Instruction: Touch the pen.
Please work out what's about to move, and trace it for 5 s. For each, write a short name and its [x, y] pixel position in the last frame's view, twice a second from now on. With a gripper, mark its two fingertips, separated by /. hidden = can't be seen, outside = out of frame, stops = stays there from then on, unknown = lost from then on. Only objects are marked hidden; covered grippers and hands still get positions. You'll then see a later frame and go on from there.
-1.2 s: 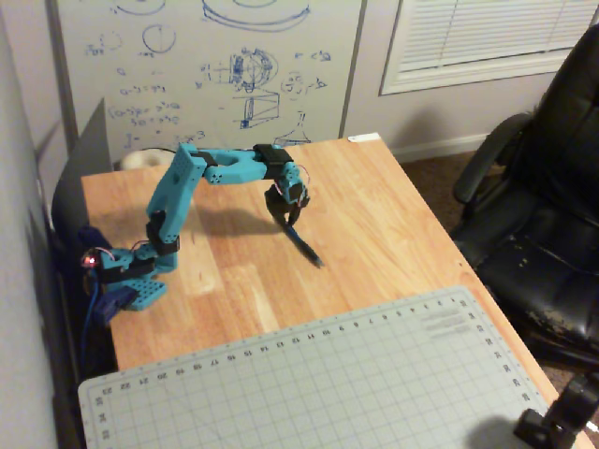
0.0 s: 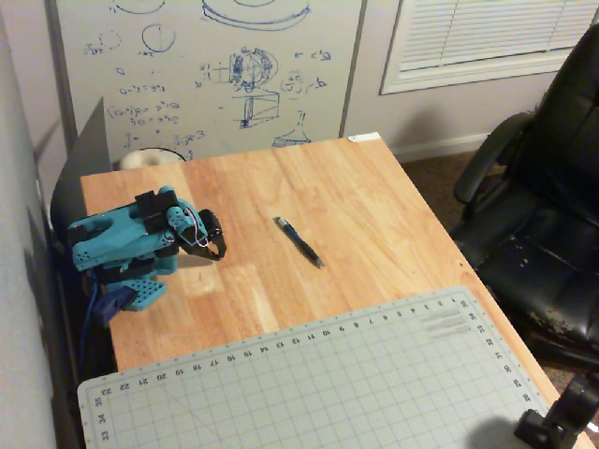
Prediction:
robot gripper: [219, 259]/[223, 257] [219, 259]/[223, 257] [248, 242]/[253, 240] [274, 234]/[279, 232] [295, 241]/[302, 239] [304, 244]/[312, 242] [306, 247]/[313, 244] stops

